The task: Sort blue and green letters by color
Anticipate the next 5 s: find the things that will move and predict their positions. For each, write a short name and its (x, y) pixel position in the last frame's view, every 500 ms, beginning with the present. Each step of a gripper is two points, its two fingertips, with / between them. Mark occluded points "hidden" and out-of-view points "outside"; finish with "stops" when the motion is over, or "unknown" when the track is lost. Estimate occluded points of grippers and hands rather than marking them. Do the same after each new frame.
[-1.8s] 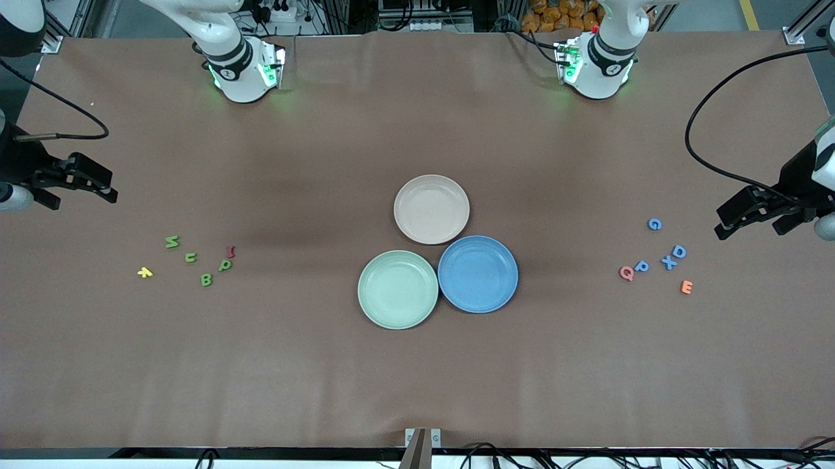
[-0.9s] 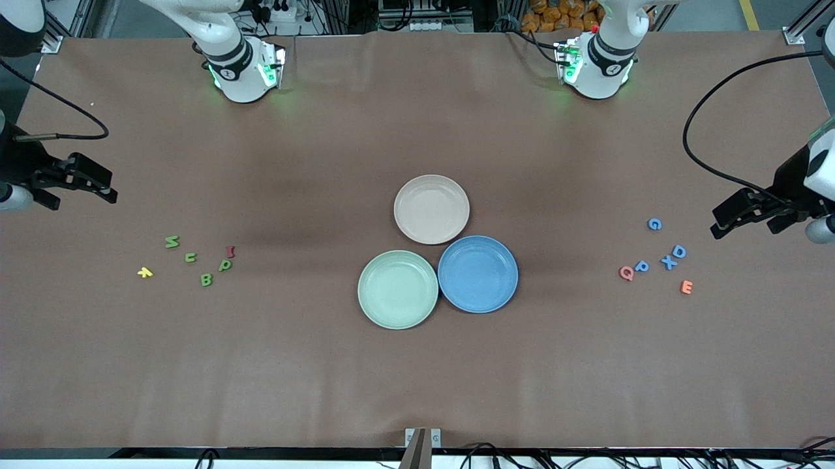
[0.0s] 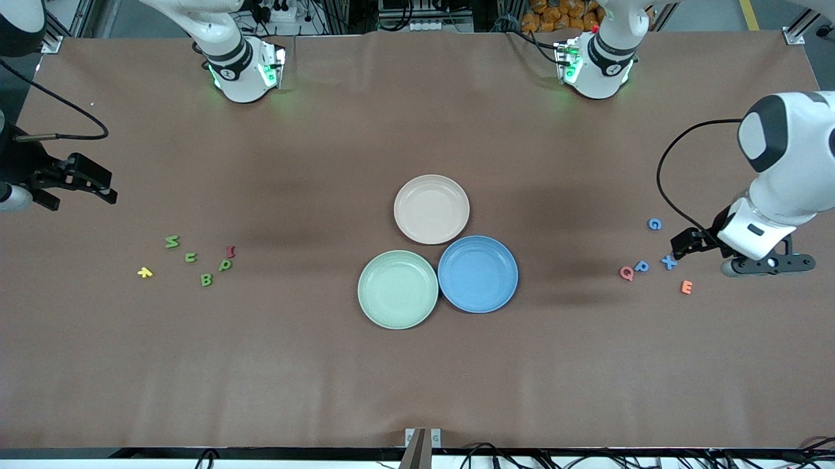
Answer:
robot's left gripper: (677, 257)/(721, 254) (666, 256)/(706, 256) (657, 255)/(695, 255) (644, 251)/(680, 251) (637, 244)/(671, 245) (634, 237)/(667, 236) (635, 230)/(667, 230) (639, 227)/(671, 226) (640, 227)/(670, 225) (650, 228)/(663, 227) (650, 228)/(663, 227)
robot's right gripper: (61, 206)/(114, 199) (60, 207)/(113, 201) (57, 211)/(109, 206) (57, 217)/(108, 213) (68, 222)/(116, 218) (105, 256)/(147, 252) (150, 277)/(187, 272) (159, 281)/(192, 270) (176, 284)/(205, 274) (184, 279)/(207, 273) (189, 279)/(210, 275)

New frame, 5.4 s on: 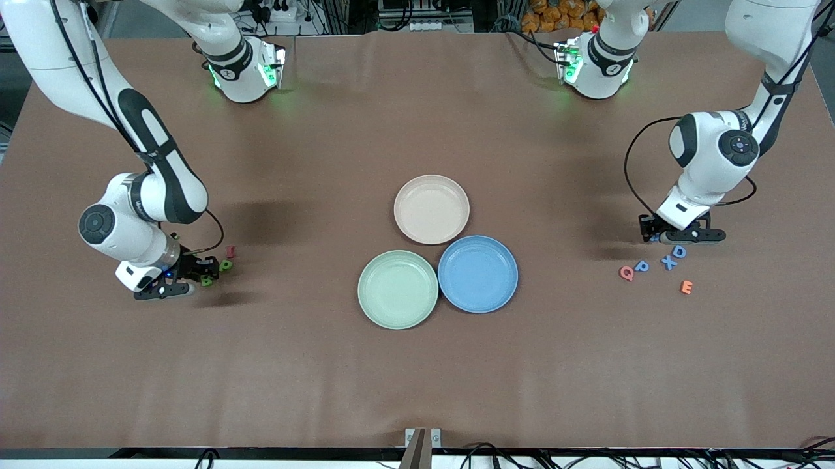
blue letter G: (654, 237) (614, 254) (559, 263) (519, 269) (495, 276) stops
green letter B: (206, 279) (206, 279) (206, 279) (205, 281) (202, 285) (274, 282) (340, 276) (389, 271) (406, 274) stops
robot's left gripper: (646, 240)/(659, 240) (606, 260)/(619, 260) (552, 267)/(565, 264) (496, 266)/(509, 263) (489, 278)/(501, 274) (484, 279)/(503, 273) (500, 289)/(533, 279) (574, 282)/(610, 278) (651, 269)/(690, 273) (663, 257)/(701, 264) (649, 251)/(685, 258)
robot's right gripper: (198, 278)/(216, 276) (195, 278)/(212, 276) (195, 279)/(211, 277) (197, 280)/(209, 278) (197, 284)/(207, 283) (267, 282)/(278, 283) (344, 267)/(355, 270) (384, 267)/(394, 271) (396, 267)/(405, 272) (375, 262)/(407, 278) (309, 258)/(341, 279)

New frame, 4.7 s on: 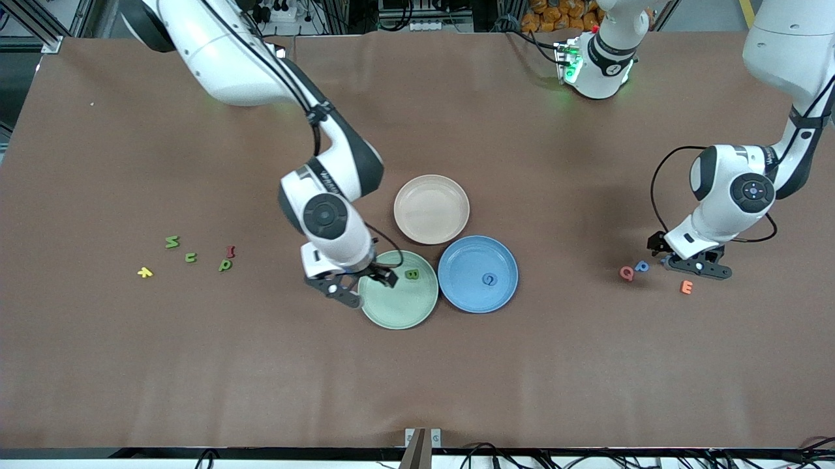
robot's left gripper: (655, 254)/(692, 261) (652, 250)/(688, 258) (655, 250)/(690, 258) (662, 249)/(697, 258) (663, 249)/(698, 258) (666, 247)/(701, 255) (665, 247)/(699, 254) (675, 250)/(688, 253) (674, 251)/(688, 253) (676, 251)/(690, 253) (668, 251)/(682, 253)
robot's right gripper: (354, 265)/(387, 282) (275, 257)/(308, 278) (235, 243)/(265, 260) (225, 242)/(251, 256) (223, 242)/(248, 253) (218, 251)/(243, 258) (217, 257)/(240, 262) (217, 259)/(236, 263) (218, 261)/(235, 264) (219, 262)/(233, 264) (220, 265)/(229, 266)

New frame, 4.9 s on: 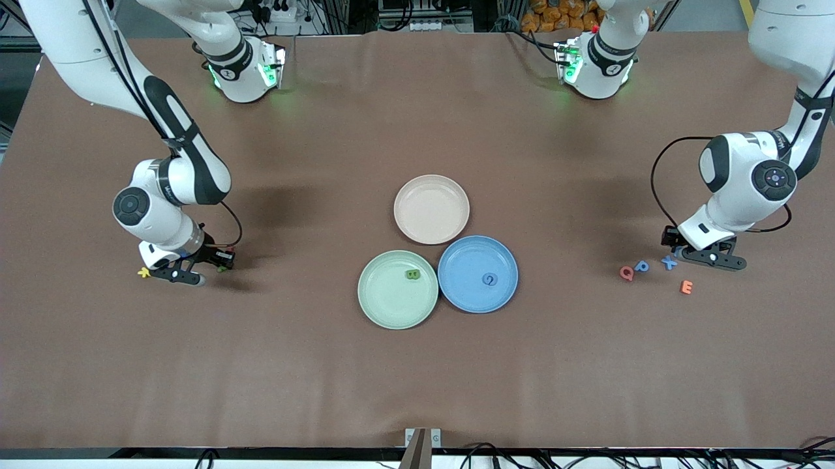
blue letter D: (677, 250) (646, 256) (592, 257) (531, 254) (497, 263) (487, 270) stops
green letter P: (221, 267) (230, 270) (287, 264) (344, 256) (375, 269) (385, 289) stops
robot's left gripper: (672, 250)/(686, 253) (643, 254)/(657, 256) (590, 257)/(603, 257) (527, 252)/(540, 250) (498, 263)/(511, 260) (492, 272)/(505, 269) (482, 274)/(506, 267) (507, 279)/(541, 269) (581, 284)/(619, 281) (645, 273)/(684, 276) (644, 267)/(681, 273)
robot's right gripper: (219, 264)/(230, 266) (225, 267)/(234, 270) (292, 259)/(300, 263) (350, 248)/(359, 253) (379, 261)/(387, 266) (380, 285)/(390, 292) (365, 281)/(391, 302) (259, 252)/(295, 261) (209, 241)/(244, 240) (194, 242)/(227, 239) (184, 242)/(216, 240)

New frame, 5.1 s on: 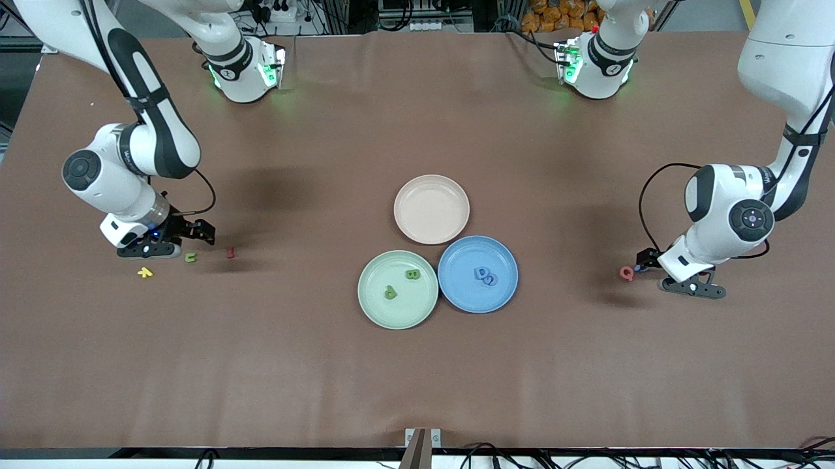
blue letter X: hidden (668, 262) (668, 262) (668, 262) (668, 262) (668, 262) (668, 263) (668, 264) (660, 266) (593, 267) (550, 266)
green letter U: (190, 257) (190, 257) (190, 257) (190, 257) (194, 260) (256, 266) (349, 256) (412, 254) (410, 264) stops
robot's left gripper: (643, 267)/(680, 273) (653, 262)/(688, 269) (653, 261)/(688, 267) (653, 260)/(689, 267) (654, 259)/(690, 265) (659, 262)/(679, 265) (662, 263)/(678, 266) (662, 264)/(678, 267) (652, 265)/(668, 268) (588, 266)/(605, 267) (547, 264)/(563, 262)
robot's right gripper: (180, 243)/(211, 241) (178, 250)/(202, 249) (180, 257)/(201, 256) (183, 260)/(200, 259) (186, 262)/(196, 261) (266, 267)/(275, 270) (365, 250)/(373, 254) (410, 251)/(418, 256) (399, 254)/(416, 266) (369, 257)/(391, 272) (287, 241)/(314, 252)

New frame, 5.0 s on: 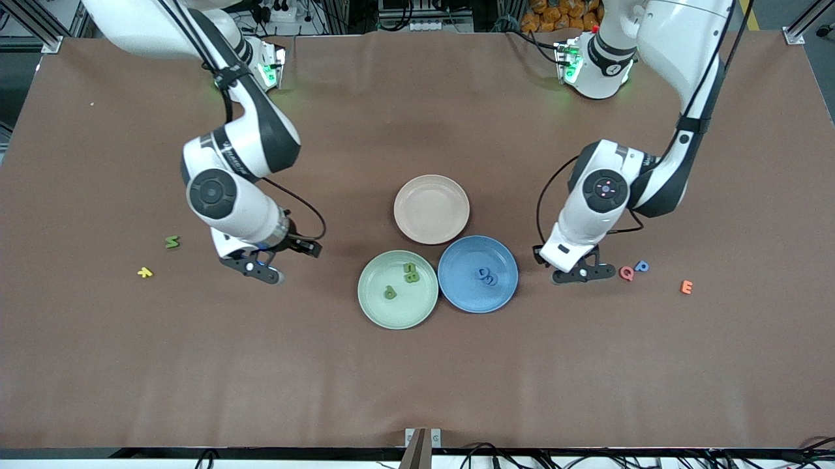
blue letter X: (549, 266) (509, 269) (483, 273) (486, 278) (493, 279) stops
robot's left gripper: (546, 264)/(563, 262) (499, 262)/(514, 258) (484, 271)/(499, 266) (477, 274)/(510, 265) (541, 283)/(578, 277) (609, 277)/(648, 277) (637, 278)/(675, 283) (632, 279)/(669, 284) stops
robot's right gripper: (287, 241)/(313, 252) (229, 222)/(258, 227) (189, 217)/(216, 217) (167, 220)/(194, 217) (151, 220)/(178, 215) (152, 219)/(177, 214) (149, 223)/(174, 218) (152, 224)/(175, 220) (155, 223)/(177, 220) (158, 227)/(181, 225) (162, 230)/(184, 228)

